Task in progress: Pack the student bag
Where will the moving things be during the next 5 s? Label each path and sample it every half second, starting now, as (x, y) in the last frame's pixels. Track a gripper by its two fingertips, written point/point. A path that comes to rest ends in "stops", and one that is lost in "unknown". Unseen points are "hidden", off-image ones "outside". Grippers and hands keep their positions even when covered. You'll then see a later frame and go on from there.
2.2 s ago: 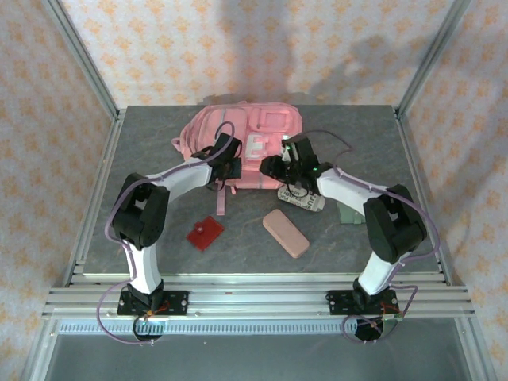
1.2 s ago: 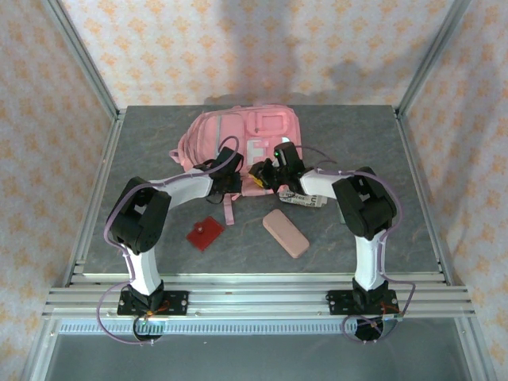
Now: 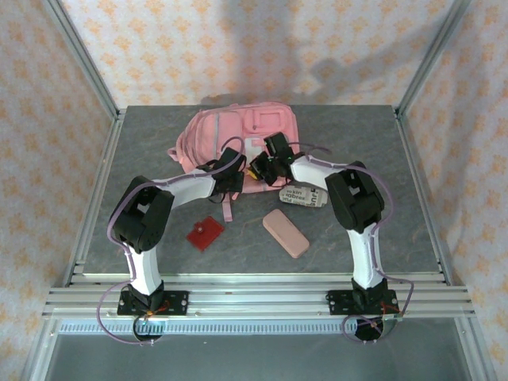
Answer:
pink backpack: (237, 147) (240, 148) (240, 145) (241, 145) (241, 145) (241, 144) (240, 145) (234, 148) (226, 151) (221, 152) (220, 152)
robot's left gripper: (232, 180)/(232, 180) (208, 176)/(208, 176) (229, 181)/(229, 181) (233, 180)/(233, 180) (231, 185)/(233, 185) (232, 185)/(232, 185) (215, 184)/(215, 184) (213, 186)/(213, 186) (236, 176)/(236, 176) (236, 179)/(236, 179) (233, 185)/(233, 185)
robot's right gripper: (252, 173)/(252, 173) (257, 172)/(257, 172) (268, 154)/(273, 160) (255, 161)/(262, 169) (249, 172)/(251, 175) (250, 173)/(250, 174) (249, 174)/(249, 174) (250, 172)/(250, 172) (259, 153)/(265, 161) (244, 164)/(250, 171) (245, 173)/(245, 173)

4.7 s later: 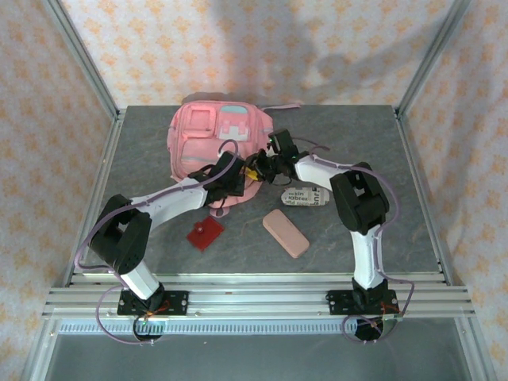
pink backpack: (220, 152) (220, 152) (218, 152) (214, 154) (210, 156) (209, 156) (211, 155) (213, 154) (215, 154) stops
robot's left gripper: (235, 182)/(235, 182) (222, 189)/(222, 189) (198, 188)/(198, 188) (233, 188)/(233, 188) (234, 191)/(234, 191) (209, 197)/(209, 197) (199, 198)/(199, 198) (220, 202)/(220, 202) (216, 203)/(216, 203) (192, 195)/(192, 195) (224, 193)/(224, 193)
robot's right gripper: (243, 168)/(247, 173) (247, 174)/(247, 174) (251, 168)/(251, 168) (254, 146)/(258, 153) (243, 169)/(243, 169) (246, 168)/(246, 168) (246, 148)/(246, 148) (248, 153)/(250, 161) (243, 171)/(243, 171) (243, 161)/(243, 162) (254, 140)/(257, 148)

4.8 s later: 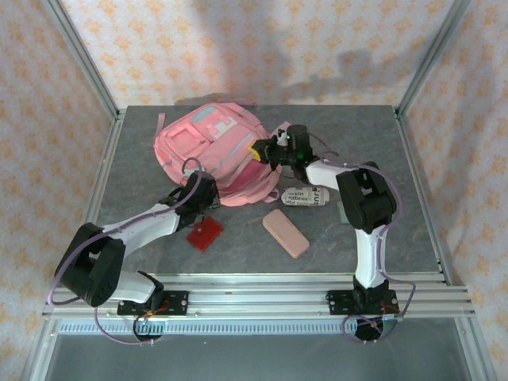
robot's left gripper: (211, 194)/(211, 194) (226, 197)/(226, 197) (209, 193)/(209, 193) (174, 181)/(180, 179) (189, 177)/(208, 173) (211, 179)/(234, 183) (208, 158)/(209, 158) (199, 145)/(200, 145) (201, 146)/(202, 146) stops
robot's right gripper: (250, 148)/(250, 149) (242, 166)/(245, 171) (241, 168)/(242, 169) (241, 169)/(242, 170) (236, 151)/(239, 157) (234, 147)/(236, 153) (233, 147)/(236, 153) (270, 169)/(285, 178) (291, 209)/(311, 214) (286, 238)/(307, 239) (278, 246)/(298, 243)

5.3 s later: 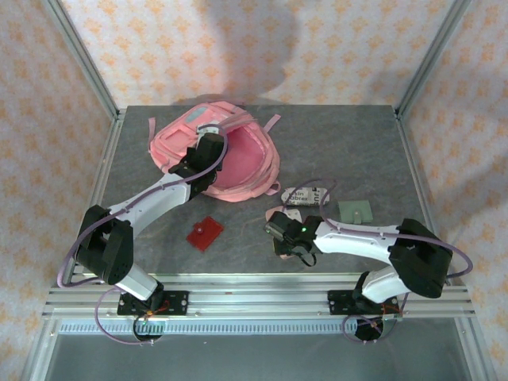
pink flat case: (283, 233) (270, 203) (245, 176) (230, 164) (232, 165) (234, 167) (234, 166) (234, 162) (227, 157) hidden hidden
robot's left gripper: (203, 147)/(204, 147) (203, 145)/(203, 145) (203, 146)/(204, 146) (202, 145)/(202, 145) (204, 151)/(204, 151) (204, 153)/(205, 153) (205, 153)/(206, 153) (208, 155)/(208, 155) (209, 155)/(209, 155) stops
robot's right gripper: (282, 245)/(296, 243) (272, 229)/(287, 227) (247, 188)/(261, 185) (230, 175)/(243, 170) (236, 173)/(256, 168) (236, 180)/(253, 183) (232, 179)/(247, 184) (238, 170)/(253, 175) (240, 165)/(247, 168) (217, 154)/(224, 156) (211, 163)/(220, 165)

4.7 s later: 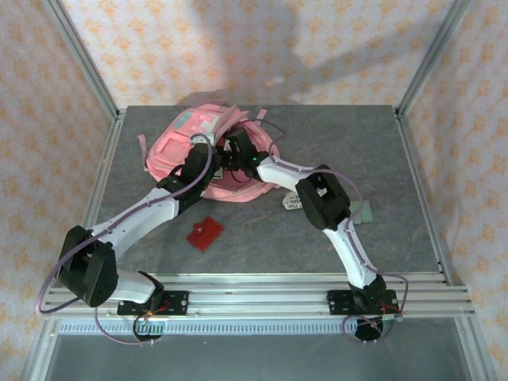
robot's right gripper: (205, 158)/(212, 160) (231, 167)/(242, 170) (279, 160)/(303, 171) (307, 190)/(329, 206) (296, 180)/(315, 197) (290, 174)/(312, 187) (294, 186)/(318, 198) (290, 200)/(311, 218) (291, 187)/(308, 208) (290, 186)/(308, 201) (294, 199)/(308, 206)

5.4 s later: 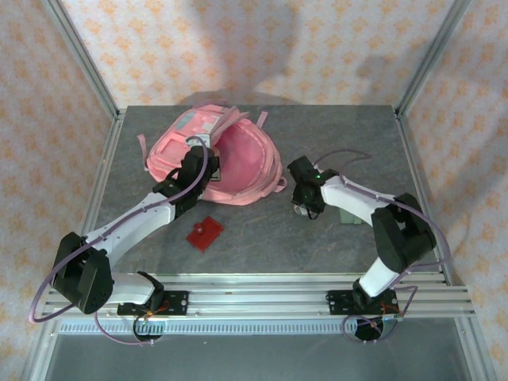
pink backpack: (215, 155) (215, 158) (215, 162) (215, 163) (215, 164) (215, 164) (216, 163) (222, 159) (238, 150) stops
newspaper-print glasses case: (304, 197) (267, 177) (230, 157) (234, 160) (236, 161) (232, 153) (223, 144) (225, 144) hidden hidden hidden
robot's left gripper: (207, 156)/(207, 156) (194, 151)/(194, 151) (192, 150)/(193, 150) (195, 155)/(196, 155) (197, 155)/(197, 155) (199, 157)/(199, 157) (201, 158)/(201, 158) (228, 157)/(228, 157) (259, 152)/(270, 152) (201, 180)/(219, 171) (205, 177)/(217, 168)
robot's right gripper: (301, 200)/(311, 204) (246, 171)/(259, 170) (229, 168)/(244, 162) (239, 176)/(261, 171) (236, 181)/(251, 185) (237, 160)/(244, 163) (225, 150)/(233, 153) (261, 162)/(274, 165) (277, 188)/(289, 190) (257, 192)/(271, 193) (254, 189)/(267, 190)

